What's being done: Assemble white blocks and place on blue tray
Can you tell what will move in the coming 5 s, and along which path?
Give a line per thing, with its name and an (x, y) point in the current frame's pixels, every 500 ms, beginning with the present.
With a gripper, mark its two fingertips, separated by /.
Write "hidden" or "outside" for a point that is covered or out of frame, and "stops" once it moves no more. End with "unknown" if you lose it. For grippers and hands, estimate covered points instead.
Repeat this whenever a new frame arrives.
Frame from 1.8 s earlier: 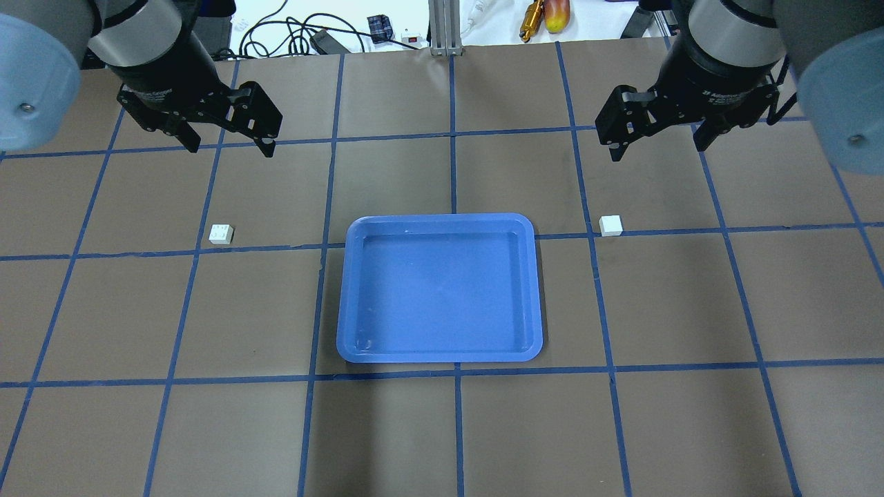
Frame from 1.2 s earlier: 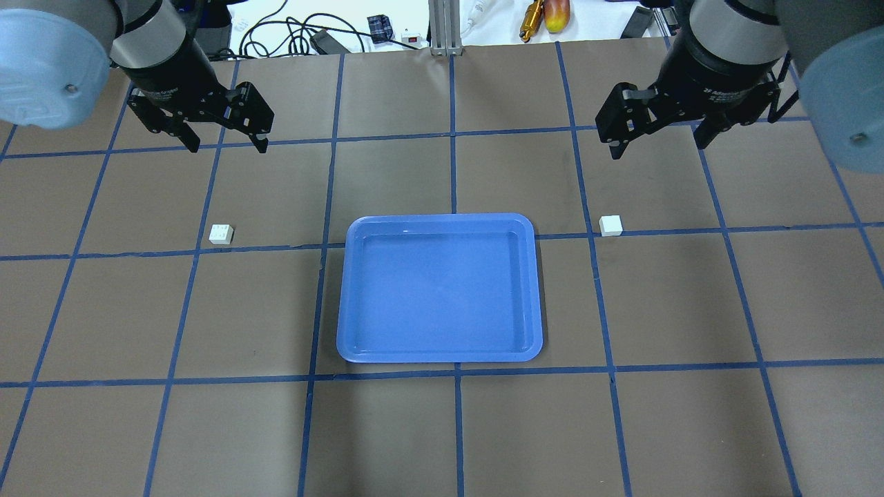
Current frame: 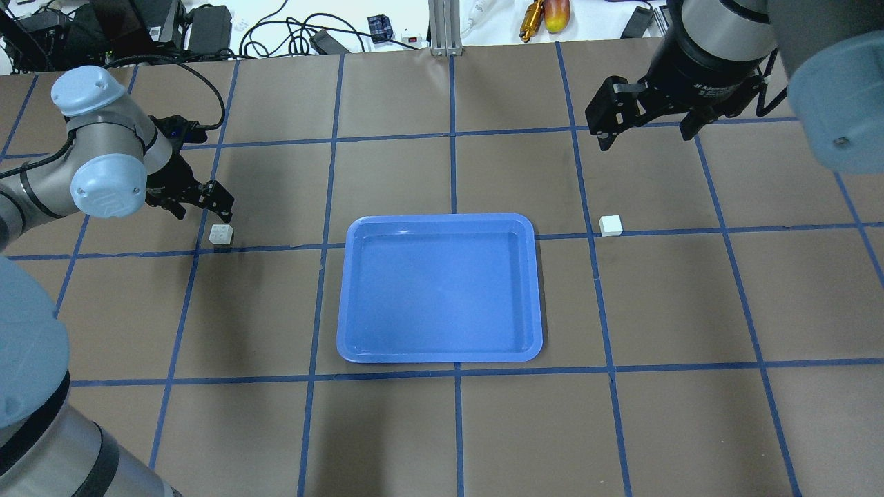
white block: (221, 235) (221, 235) (221, 234) (221, 231) (276, 220) (351, 245) (427, 269) (440, 272) (446, 277) stops
white block: (610, 225) (610, 225) (610, 225) (610, 225) (610, 225) (610, 225) (610, 225) (610, 225) (610, 225) (610, 221) (565, 225)
robot's left gripper: (186, 216)/(229, 219) (203, 231)/(241, 233) (214, 236)/(238, 238) (219, 233)/(235, 233) (275, 220)/(293, 220) (378, 244)/(397, 242) (423, 275)/(442, 271) (434, 277)/(452, 274) (431, 281)/(463, 276) (408, 259)/(456, 249) (374, 247)/(417, 232)
robot's right gripper: (605, 144)/(680, 135) (613, 155)/(672, 120) (649, 174)/(674, 121) (668, 191)/(672, 134) (665, 215)/(659, 162) (645, 232)/(634, 187) (635, 238)/(622, 196) (623, 242)/(610, 202) (615, 241)/(606, 212) (611, 230)/(606, 214) (572, 217)/(569, 200)

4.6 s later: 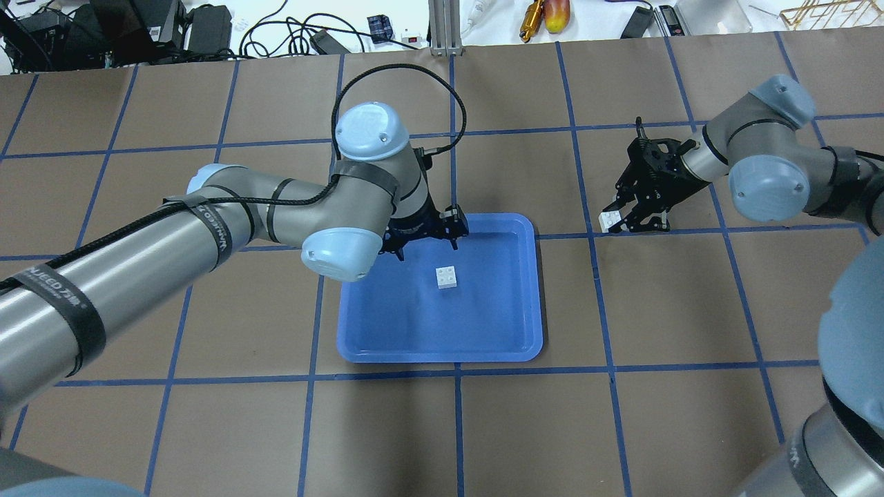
white block: (610, 221) (560, 226) (509, 231) (489, 258) (477, 266) (472, 268) (469, 269) (466, 271) (465, 273) stops
robot's left gripper: (403, 255)/(451, 245) (375, 248)/(416, 233) (403, 267)/(410, 264) (421, 281)/(421, 281) (425, 281)/(425, 281) stops
robot's right gripper: (610, 229)/(605, 213) (566, 218)/(563, 201) (507, 237)/(506, 219) (487, 268)/(486, 250) (475, 276)/(475, 258) (467, 276)/(467, 258) (465, 277)/(465, 259) (464, 279)/(464, 262) (463, 283)/(464, 265) (460, 285)/(461, 268) (459, 292)/(461, 258)

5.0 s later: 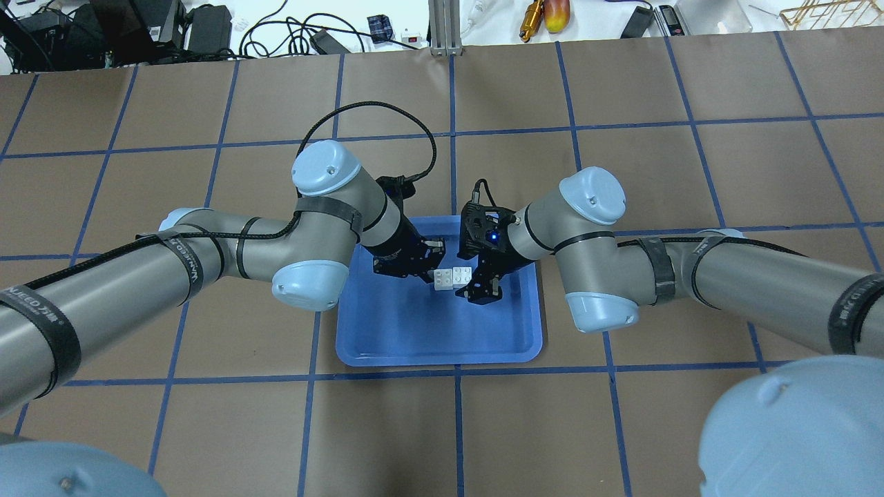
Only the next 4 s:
robot's left gripper: (431, 279)/(431, 278) (431, 277)/(431, 277) (428, 262)/(428, 262) (388, 206)/(389, 206) (283, 150)/(285, 150) (225, 139)/(246, 137) (193, 135)/(263, 129) (192, 123)/(262, 122) (194, 121)/(264, 121)
robot's right gripper: (459, 291)/(461, 260) (463, 276)/(467, 230) (485, 219)/(494, 170) (535, 182)/(551, 127) (592, 216)/(618, 159) (602, 213)/(650, 166) (621, 187)/(693, 160) (649, 165)/(725, 144) (637, 142)/(714, 129)

